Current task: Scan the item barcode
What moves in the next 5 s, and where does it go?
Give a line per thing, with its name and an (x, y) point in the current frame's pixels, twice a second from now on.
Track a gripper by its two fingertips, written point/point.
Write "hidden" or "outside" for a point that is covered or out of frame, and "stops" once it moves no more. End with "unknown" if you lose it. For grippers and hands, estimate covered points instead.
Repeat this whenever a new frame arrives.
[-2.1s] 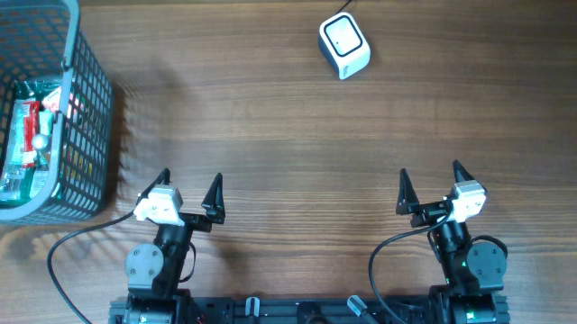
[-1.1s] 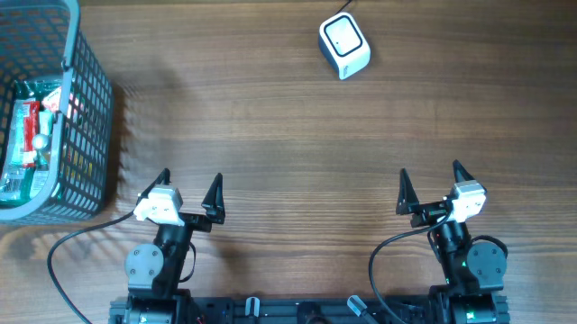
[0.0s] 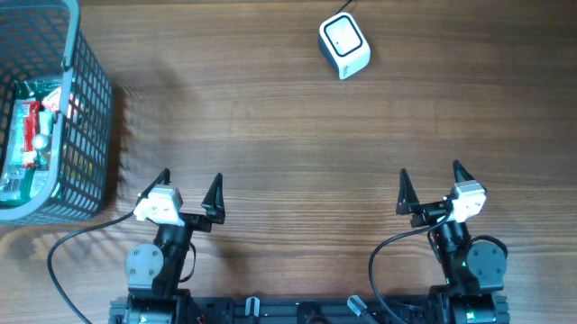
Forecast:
robot's left gripper: (173, 171)/(217, 175) (173, 171)/(217, 175) (171, 171)/(215, 174) (169, 170)/(213, 173) (152, 136)/(201, 132) (168, 124)/(187, 120) (178, 129)/(178, 129) (175, 130)/(182, 129) (174, 131)/(183, 129) (168, 131)/(184, 128) (124, 137)/(150, 124)

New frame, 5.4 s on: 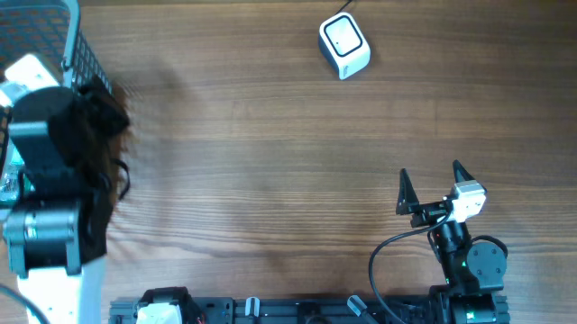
robot's left gripper: (70, 97)/(94, 79) outside (5, 109)/(39, 69) (8, 124)/(44, 85) (9, 125)/(44, 85) (7, 114)/(41, 75) (35, 118)/(66, 87) (52, 122)/(82, 92) (65, 122)/(85, 102) (66, 117)/(79, 104) outside

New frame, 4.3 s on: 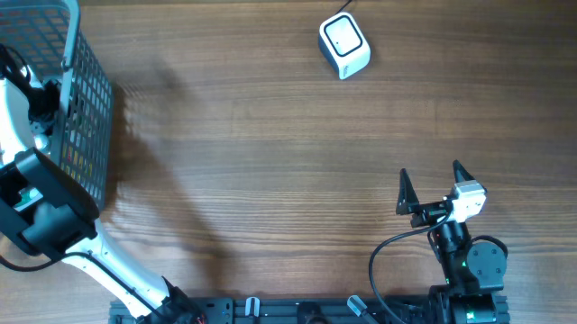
red tissue pack: hidden hidden (58, 11) hidden hidden hidden hidden hidden hidden hidden (358, 147)
green-lidded jar: hidden hidden (87, 23) (212, 75) (322, 126) (341, 140) hidden hidden hidden hidden (356, 159)
robot's left gripper: (70, 121)/(83, 108) outside/(6, 43) (76, 36)/(99, 24) (219, 76)/(242, 73) (318, 117)/(339, 120) (338, 131)/(358, 135) (354, 134)/(374, 140) (355, 150)/(374, 153) (349, 154)/(372, 157) (340, 150)/(383, 156) (235, 48)/(287, 35)

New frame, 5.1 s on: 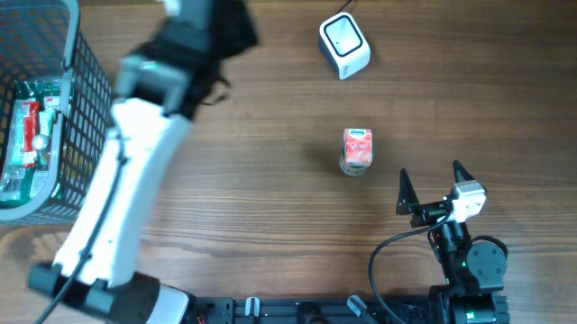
yellow bottle with silver cap: (52, 148) (52, 148) (52, 148) (57, 151) (60, 153) hidden hidden (68, 24) (218, 83) (283, 118) (293, 137)
robot's left gripper: (186, 38)/(238, 16) (35, 83)/(74, 39) outside/(10, 94) (13, 144)/(55, 112) (48, 159)/(81, 140) (58, 151)/(73, 142) outside (48, 31)/(63, 24) (241, 76)/(254, 75) (278, 108)/(290, 108) (296, 141)/(306, 141)

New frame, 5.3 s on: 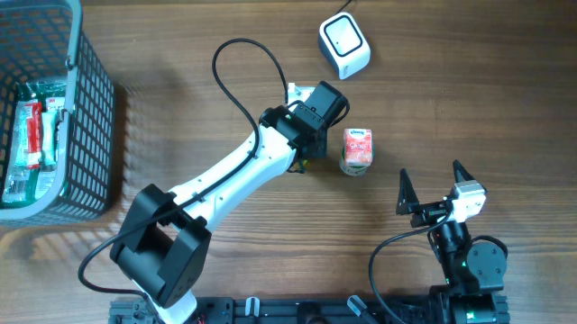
large green and white package: (39, 142) (39, 142) (39, 142) (39, 142) (39, 142) (39, 142) (39, 142) (39, 142) (25, 125) (50, 85) (156, 84)
robot's left gripper: (296, 139)/(307, 139) (279, 140)/(323, 141) (241, 76)/(293, 72) outside/(13, 18) outside/(28, 103) (27, 140)/(71, 133) (28, 139)/(72, 133) (32, 141)/(75, 135) (52, 131)/(54, 130) outside (186, 69)/(188, 69)

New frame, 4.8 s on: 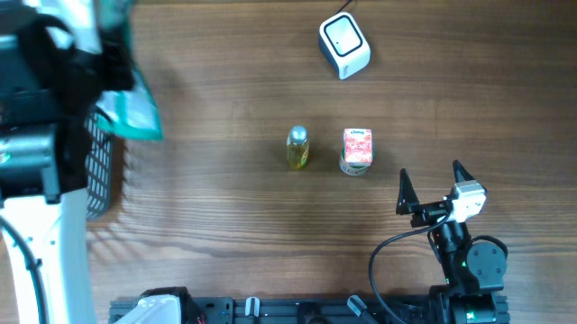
large green and white package: (119, 65) (212, 114) (234, 141) (229, 148) (229, 148) (229, 148) (230, 147) stops
red stick packet: hidden (230, 108) (239, 130) (254, 135) (275, 133) stops
robot's left gripper: (116, 35)/(119, 35) (225, 106)/(227, 106) (238, 133)/(240, 133) (218, 139)/(258, 138) (225, 121)/(225, 121) (196, 133)/(196, 133) (201, 145)/(201, 145) (200, 138)/(200, 138) (144, 89)/(187, 72) stops

